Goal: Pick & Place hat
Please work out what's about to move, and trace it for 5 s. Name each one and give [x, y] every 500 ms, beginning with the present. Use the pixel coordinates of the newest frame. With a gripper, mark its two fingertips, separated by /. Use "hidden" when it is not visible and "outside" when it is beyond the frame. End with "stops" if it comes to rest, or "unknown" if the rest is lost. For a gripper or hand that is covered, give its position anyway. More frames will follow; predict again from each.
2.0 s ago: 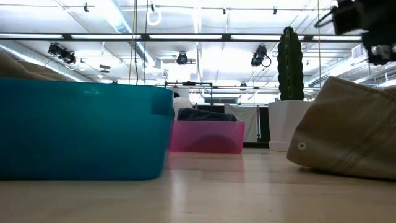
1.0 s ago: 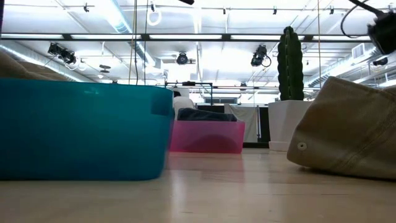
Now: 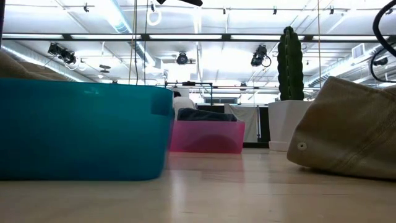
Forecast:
khaki cap: [353, 130] [343, 98] [333, 65] [304, 21] [269, 25] [263, 23] [257, 21] [256, 20] [252, 18] [249, 16] [249, 16]
robot's left gripper: [205, 5]/outside [207, 3]/outside [206, 3]/outside outside outside outside [212, 2]/outside outside outside outside [214, 1]/outside
robot's right gripper: outside outside outside [343, 19]/[343, 19] [305, 22]/[305, 22] [295, 13]/[295, 13] [293, 17]/[293, 18] [289, 16]/[289, 16] [285, 12]/[286, 12] [282, 8]/[282, 8] [281, 8]/[281, 8]

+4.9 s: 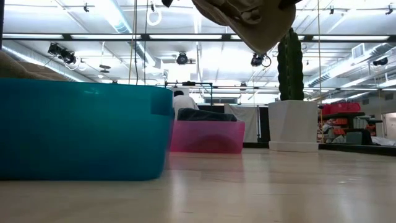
khaki cap: [250, 17] [247, 14] [249, 15] [242, 17] [235, 19] [223, 17] [146, 34] [136, 35] [80, 45] [65, 50] [49, 59]
robot's left gripper: outside [213, 4]/outside outside outside outside outside outside outside outside [132, 14]/[132, 13] [80, 49]/[80, 49]
robot's right gripper: [282, 8]/[282, 8] [277, 1]/[277, 1] [276, 1]/[276, 1] outside/[280, 0] [311, 2]/[313, 15] [335, 5]/[333, 18] [338, 21]/[338, 22] [331, 6]/[331, 7] [329, 3]/[329, 3] [324, 4]/[324, 4] [324, 4]/[324, 4]

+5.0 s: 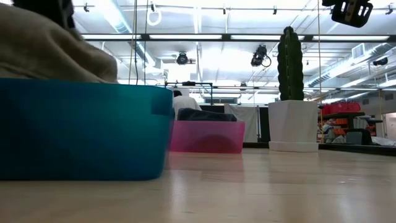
khaki cap: [49, 59] [45, 63] [37, 85] [39, 74] [45, 56] stops
robot's left gripper: [80, 49]/[80, 49] [64, 55]/[64, 54] [37, 95]/[36, 95] [41, 70]/[41, 68] [55, 34]/[52, 15] [35, 32]/[36, 24] [99, 23]/[109, 20] [110, 41]/[119, 40] [130, 61]/[136, 59] [120, 89]/[123, 89] [123, 104]/[126, 101]
robot's right gripper: [324, 4]/[324, 4] [323, 5]/[323, 5] [323, 5]/[323, 5] [324, 4]/[324, 5] outside/[323, 9] outside/[323, 11] outside/[323, 11] outside/[322, 11] outside/[322, 10] outside/[318, 3] outside/[318, 1]

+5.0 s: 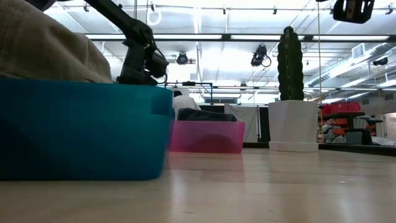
khaki cap: hidden hidden hidden hidden hidden hidden [129, 98] [152, 25] hidden hidden hidden
robot's left gripper: [123, 104]/[126, 101] [121, 116]/[125, 112] [124, 122]/[128, 117] [127, 122]/[131, 115] [105, 132]/[108, 125] [102, 121]/[102, 121] [113, 86]/[113, 86] [140, 29]/[140, 29] outside outside outside
robot's right gripper: outside/[318, 1] outside outside outside outside outside/[297, 0] outside outside outside/[299, 0] outside outside

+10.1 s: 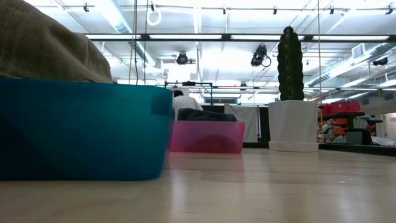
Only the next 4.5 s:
khaki cap: [45, 56] [45, 56] [45, 56] [45, 56] [45, 56] [36, 63] stops
khaki cap: hidden hidden hidden [183, 15] [137, 26] [98, 40] [90, 41] [82, 42] [80, 44] [80, 48]
robot's left gripper: outside outside outside outside outside outside outside outside [150, 2]/[151, 2] [151, 17]/[152, 17]

